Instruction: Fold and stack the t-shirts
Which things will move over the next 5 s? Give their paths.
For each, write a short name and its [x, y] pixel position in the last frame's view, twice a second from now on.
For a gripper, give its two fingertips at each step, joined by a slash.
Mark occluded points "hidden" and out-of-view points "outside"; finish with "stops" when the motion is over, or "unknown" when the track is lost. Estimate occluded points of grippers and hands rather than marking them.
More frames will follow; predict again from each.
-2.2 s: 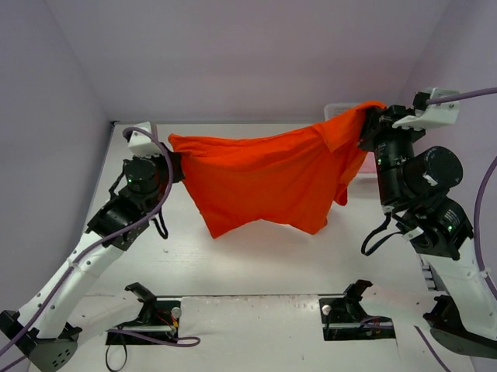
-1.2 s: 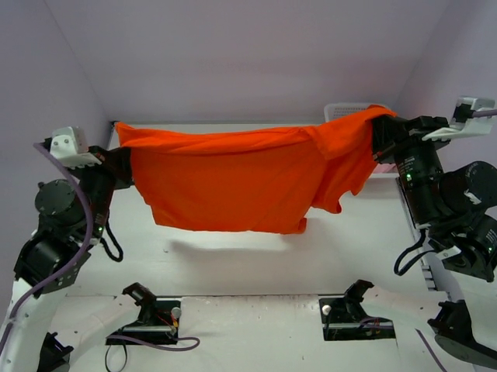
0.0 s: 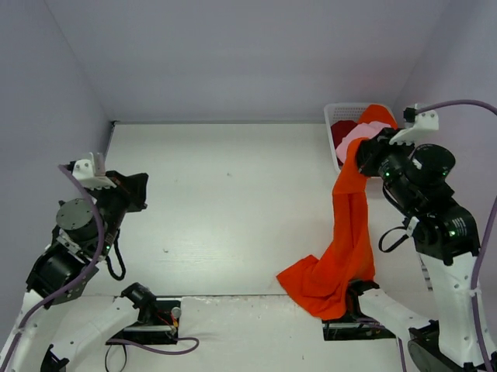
orange t-shirt: [335, 256] [332, 233] [332, 199] [338, 189] [343, 192] stops
robot's left gripper: [150, 171]/[150, 171] [217, 189]/[227, 188] [264, 209]/[275, 210] [285, 213]/[294, 214] [293, 207]/[302, 209] [298, 210]/[307, 211] [314, 213]/[314, 213] [301, 206]/[301, 206] [277, 185]/[285, 185] [293, 210]/[301, 208] [316, 213]/[322, 211]
robot's right gripper: [354, 141]/[354, 141] [359, 133]/[359, 133] [376, 84]/[376, 84] [382, 84]/[382, 84] [388, 86]/[388, 86] stops

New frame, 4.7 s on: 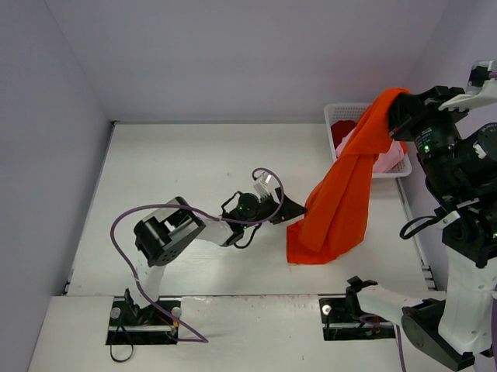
robot's left gripper: [299, 212]/[306, 210] [316, 216]/[322, 214] [315, 219]/[321, 217] [304, 203]/[310, 200] [313, 194]/[318, 193] [312, 201]/[318, 201] [311, 205]/[317, 206] [307, 214]/[313, 216] [308, 213]/[313, 215] [312, 217]/[317, 219] [309, 220]/[314, 222]
robot's right gripper: [386, 89]/[386, 89] [386, 89]/[386, 89] [385, 89]/[385, 89] [381, 91]/[381, 91] [378, 92]/[378, 92] [375, 94]/[375, 94] [372, 95]/[372, 95] [365, 98]/[365, 98] [364, 98]/[364, 98] [363, 99]/[363, 99] [364, 95]/[364, 95]

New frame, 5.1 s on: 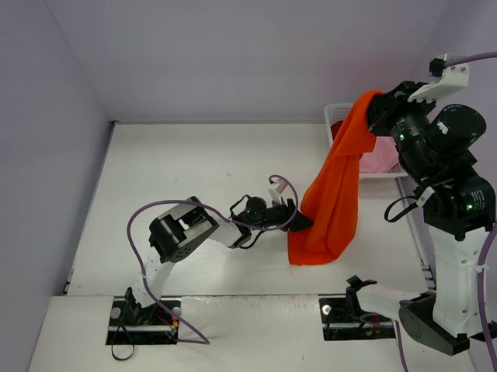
orange t-shirt: [334, 193] [333, 193] [333, 193] [333, 193] [328, 198] [320, 205] [286, 203] [263, 207] [263, 226] [256, 242] [254, 243]
robot's left gripper: [308, 221]/[314, 223] [307, 223]/[312, 225] [308, 226]/[309, 226] [308, 226]/[308, 226] [283, 209]/[283, 209] [253, 192]/[253, 192] [199, 172]/[199, 172] [158, 170]/[158, 170] [116, 176]/[116, 176] [130, 189]/[130, 189] [150, 192]/[150, 192]
robot's right gripper: [365, 94]/[365, 94] [365, 93]/[365, 93] [365, 93]/[365, 93] [366, 93]/[366, 93] [370, 102]/[370, 102] [372, 124]/[372, 124] [369, 147]/[369, 147] [370, 155]/[370, 155] [390, 165]/[390, 165] [371, 181]/[371, 181] [361, 182]/[361, 182]

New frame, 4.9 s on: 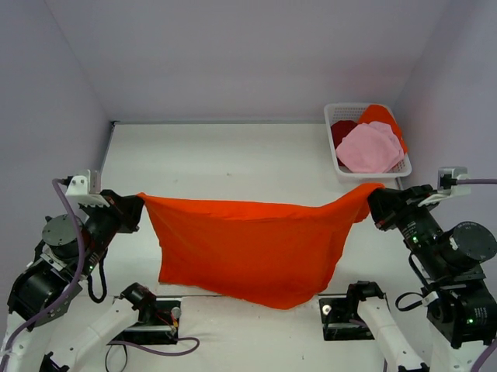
orange t-shirt: [253, 243] [257, 243] [257, 239] [256, 236] [253, 235] [252, 231] [252, 226] [252, 222] stops
robot's left gripper: [147, 192]/[147, 192] [167, 194]/[167, 194] [176, 189]/[176, 189] [180, 183]/[180, 183] [172, 173]/[172, 173] [178, 171]/[178, 171] [177, 169]/[177, 169] [175, 167]/[175, 167] [178, 166]/[178, 166] [178, 168]/[178, 168] [181, 165]/[181, 165]
robot's right gripper: [364, 182]/[364, 182] [352, 183]/[352, 183] [340, 168]/[340, 168] [315, 164]/[315, 164] [314, 161]/[314, 161] [310, 155]/[310, 155] [317, 150]/[317, 150] [311, 146]/[311, 146] [309, 148]/[309, 148] stops

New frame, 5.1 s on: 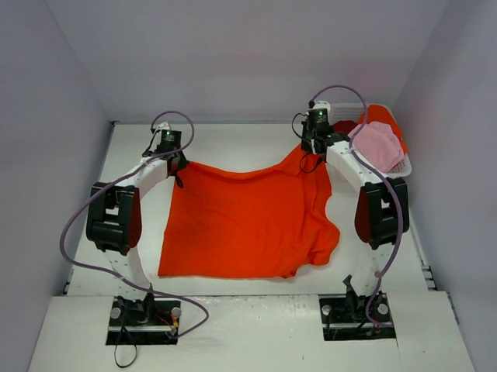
robot's left gripper: [181, 164]/[181, 164] [181, 160]/[181, 160] [172, 164]/[190, 155] [169, 159]/[188, 149] [169, 163]/[188, 153] [170, 167]/[189, 157] [170, 169]/[189, 161] stops
robot's right gripper: [307, 145]/[307, 145] [305, 142]/[308, 143] [281, 146]/[305, 146] [285, 169]/[309, 171] [279, 170]/[302, 173] [275, 175]/[298, 177] [273, 171]/[295, 173] [274, 154]/[296, 157] [275, 160]/[297, 162] [268, 171]/[290, 172] [269, 169]/[291, 171]

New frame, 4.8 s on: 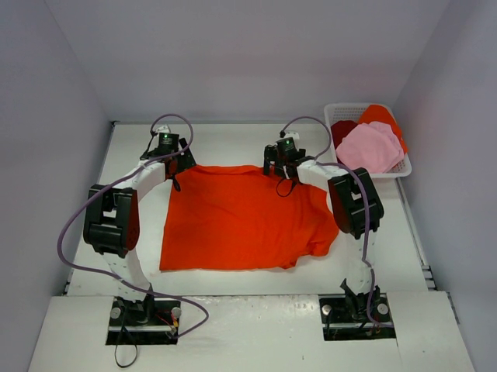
robot's left gripper: [170, 171]/[189, 163] [170, 172]/[189, 164] [168, 173]/[187, 165] [168, 175]/[187, 167] [168, 175]/[187, 167] [168, 176]/[187, 168] [169, 177]/[187, 169] [171, 176]/[189, 168] [178, 166]/[196, 161] [178, 135]/[198, 134] [165, 130]/[187, 134]
robot's right gripper: [268, 171]/[290, 172] [272, 165]/[294, 168] [275, 158]/[296, 161] [274, 151]/[295, 154] [272, 144]/[294, 148] [269, 136]/[289, 140] [272, 140]/[292, 143] [281, 152]/[303, 155] [282, 160]/[303, 163] [281, 166]/[302, 170] [282, 155]/[304, 159]

